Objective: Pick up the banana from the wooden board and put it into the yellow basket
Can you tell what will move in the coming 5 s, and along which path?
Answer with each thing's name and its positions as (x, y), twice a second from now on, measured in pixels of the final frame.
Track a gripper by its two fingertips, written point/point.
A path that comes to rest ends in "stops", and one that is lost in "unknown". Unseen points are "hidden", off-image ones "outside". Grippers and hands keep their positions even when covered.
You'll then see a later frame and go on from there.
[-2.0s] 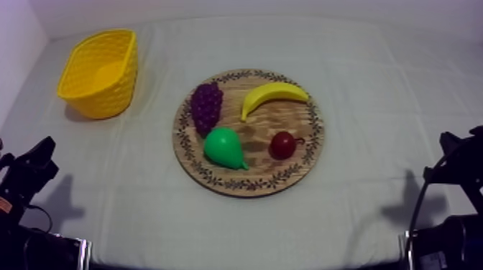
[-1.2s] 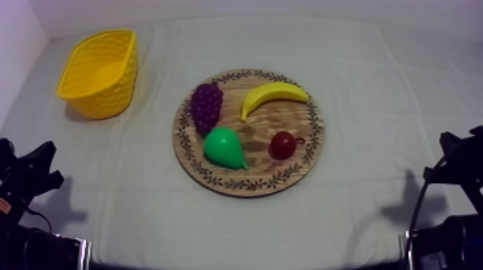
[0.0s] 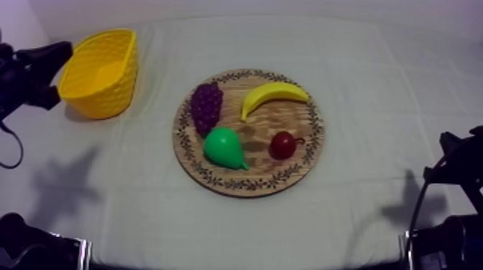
robot's left gripper: (70, 50)/(70, 50) (151, 47)/(151, 47) (201, 39)/(201, 39) (231, 41)/(231, 42) (216, 34)/(242, 51) (222, 45)/(245, 60) (230, 52)/(250, 68) (247, 63)/(263, 81) (253, 77)/(268, 95) (254, 88)/(268, 104) (254, 87)/(266, 99)

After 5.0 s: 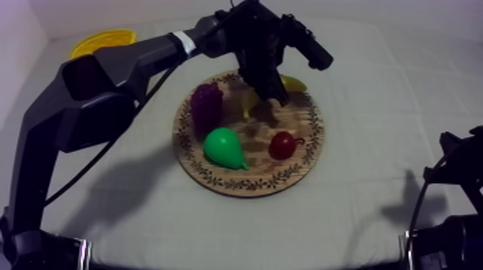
yellow banana: (272, 89) (194, 41) (123, 9) (98, 41) (98, 63) (98, 66) (102, 72) stops
robot's left gripper: (254, 87)/(266, 99) (205, 24)/(220, 34) (112, 7)/(128, 11) (91, 55)/(107, 57) (90, 66)/(105, 67) (92, 70)/(108, 71) (88, 72)/(107, 72) (95, 67)/(105, 67) (82, 62)/(83, 62) (49, 107)/(49, 107) (40, 143)/(40, 143)

